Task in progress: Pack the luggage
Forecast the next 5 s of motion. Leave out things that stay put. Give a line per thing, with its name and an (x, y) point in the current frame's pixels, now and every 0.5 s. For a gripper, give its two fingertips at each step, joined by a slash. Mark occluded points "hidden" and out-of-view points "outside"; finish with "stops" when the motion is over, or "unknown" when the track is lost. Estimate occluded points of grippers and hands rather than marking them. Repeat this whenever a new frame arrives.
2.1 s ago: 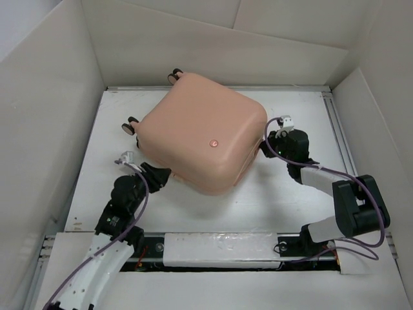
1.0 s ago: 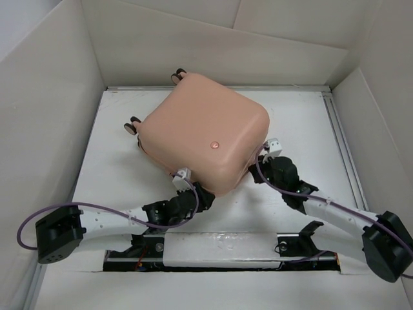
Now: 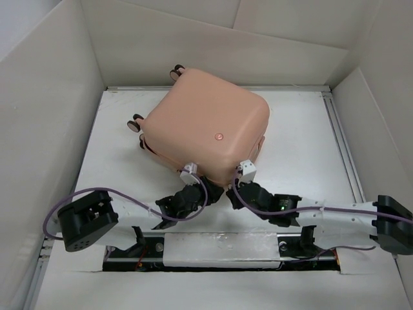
pink hard-shell suitcase: (203, 127) (200, 124) (200, 124) (200, 124) (200, 122) (210, 116) (216, 112) (216, 112) (216, 113) (216, 115) (216, 119)
robot's left gripper: (216, 188)/(223, 187) (216, 185)/(223, 183) (191, 179)/(204, 175) (193, 124)/(216, 115) (126, 143)/(139, 126) (134, 145)/(145, 129) (146, 144)/(151, 129) (153, 131)/(155, 116) (161, 121)/(161, 113) (160, 124)/(161, 116) (160, 141)/(162, 132)
robot's right gripper: (225, 194)/(225, 194) (214, 189)/(220, 188) (237, 179)/(246, 179) (258, 153)/(268, 158) (250, 152)/(251, 153) (268, 125)/(273, 129) (272, 125)/(285, 130) (246, 173)/(256, 171) (246, 178)/(254, 177) (262, 162)/(271, 162) (259, 158)/(267, 156)

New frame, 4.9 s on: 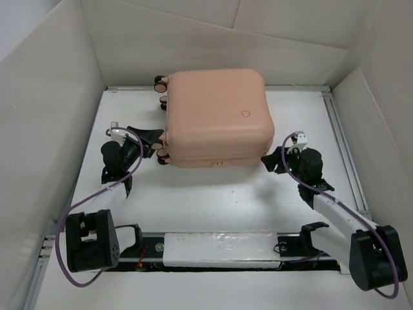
pink hard-shell suitcase: (216, 119) (216, 119) (217, 120) (241, 129) (243, 133) (243, 134) (243, 134) (243, 134) (243, 134) (230, 127) (209, 118)
robot's left gripper: (160, 138)/(162, 130) (159, 141)/(161, 133) (157, 141)/(160, 135) (185, 150)/(190, 146) (179, 154)/(183, 149) (176, 150)/(188, 142) (167, 121)/(177, 105) (176, 109)/(183, 93) (184, 97)/(185, 90) (168, 111)/(168, 102) (157, 145)/(161, 138)
robot's right gripper: (261, 157)/(270, 156) (259, 156)/(265, 155) (257, 159)/(257, 159) (219, 181)/(219, 181) (191, 180)/(191, 180) (227, 181)/(242, 178) (258, 166)/(273, 169) (260, 171)/(275, 172) (258, 176)/(270, 177) (265, 158)/(269, 158) (258, 136)/(267, 136)

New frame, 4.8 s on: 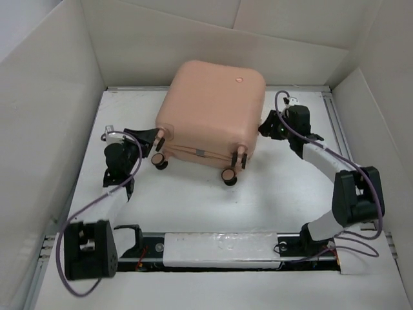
robot's left gripper: (155, 137)/(157, 129) (161, 154)/(166, 149) (163, 152)/(168, 146) (163, 152)/(168, 146) (163, 152)/(169, 147) (166, 155)/(171, 150) (166, 152)/(171, 147) stops
robot's right gripper: (258, 128)/(266, 129) (257, 166)/(257, 166) (255, 158)/(262, 156) (250, 153)/(256, 150) (251, 157)/(251, 157) (240, 159)/(240, 159) (257, 156)/(262, 155) (253, 162)/(258, 161) (257, 152)/(263, 150) (256, 147)/(259, 145) (255, 148)/(258, 147)

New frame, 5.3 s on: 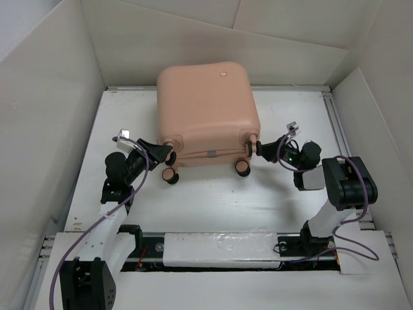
pink hard-shell suitcase: (208, 118) (208, 118) (208, 118) (207, 119) (199, 117) (197, 119) (196, 120) (196, 120) (195, 120) stops
robot's left gripper: (165, 151)/(171, 146) (165, 150)/(170, 146) (163, 149)/(168, 145) (169, 154)/(173, 149) (158, 150)/(162, 144) (175, 155)/(176, 153) (168, 154)/(170, 153) (162, 162)/(175, 158) (171, 162)/(182, 160) (181, 165)/(191, 162) (184, 163)/(198, 160)
robot's right gripper: (255, 147)/(256, 146) (255, 146)/(255, 146) (247, 151)/(247, 151) (217, 161)/(217, 161) (187, 155)/(187, 155) (149, 190)/(149, 190) (197, 185)/(197, 185) (217, 170)/(227, 168) (208, 159)/(219, 154) (209, 153)/(216, 149) (209, 161)/(216, 156)

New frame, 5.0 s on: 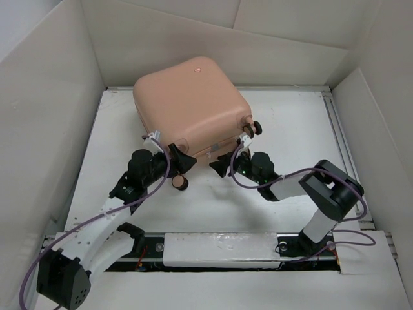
pink hard-shell suitcase: (193, 118) (193, 118) (194, 118) (198, 115) (202, 114) stops
robot's left gripper: (182, 162)/(196, 159) (180, 161)/(192, 158) (184, 161)/(195, 158) (203, 162)/(214, 160) (203, 159)/(213, 158) (202, 160)/(212, 160) (204, 161)/(213, 160) (206, 162)/(215, 161) (215, 166)/(223, 165) (212, 161)/(219, 157) (184, 138)/(189, 137)
robot's right gripper: (210, 162)/(217, 157) (205, 159)/(213, 153) (210, 153)/(212, 152) (206, 166)/(206, 166) (225, 157)/(232, 155) (221, 153)/(229, 147) (224, 150)/(224, 149) (223, 153)/(223, 153) (201, 175)/(201, 175) (187, 170)/(190, 169) (183, 213)/(193, 208)

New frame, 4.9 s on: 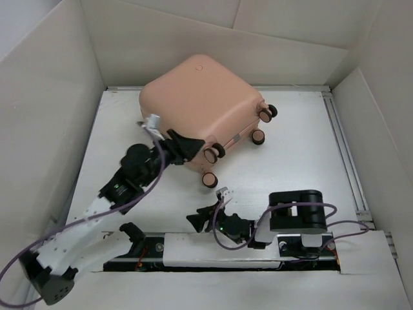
robot's left gripper: (195, 142)/(203, 141) (186, 178)/(193, 177) (195, 174)/(203, 173) (197, 166)/(205, 165) (197, 166)/(205, 165) (199, 163)/(203, 163) (200, 162)/(202, 162) (173, 163)/(174, 163) (191, 168)/(193, 168) (199, 168)/(201, 168) (175, 154)/(177, 154)
robot's right gripper: (186, 215)/(196, 209) (200, 202)/(208, 200) (215, 161)/(236, 156) (204, 158)/(223, 148) (203, 161)/(216, 153) (201, 159)/(210, 154) (203, 158)/(213, 152) (216, 163)/(225, 156) (217, 165)/(226, 158) (216, 165)/(225, 158) (214, 163)/(223, 158)

